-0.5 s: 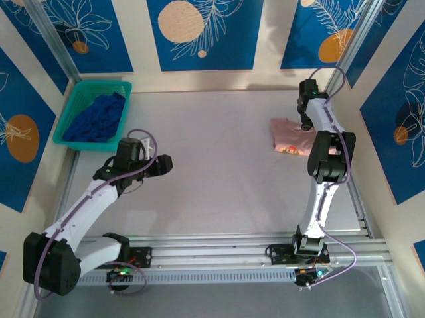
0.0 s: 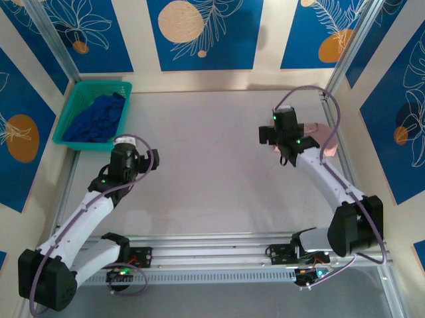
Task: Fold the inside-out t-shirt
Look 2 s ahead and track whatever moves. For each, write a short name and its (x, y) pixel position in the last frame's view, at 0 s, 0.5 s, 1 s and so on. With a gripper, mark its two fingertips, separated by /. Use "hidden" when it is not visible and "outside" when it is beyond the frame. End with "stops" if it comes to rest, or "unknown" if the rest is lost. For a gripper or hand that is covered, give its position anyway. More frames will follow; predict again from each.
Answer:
robot's left gripper: (127, 156)/(152, 152) (116, 160)/(141, 159) (123, 155)/(146, 154) stops
robot's right gripper: (268, 131)/(293, 129) (275, 154)/(298, 156) (270, 151)/(292, 152) (272, 147)/(294, 148) (272, 147)/(294, 148)

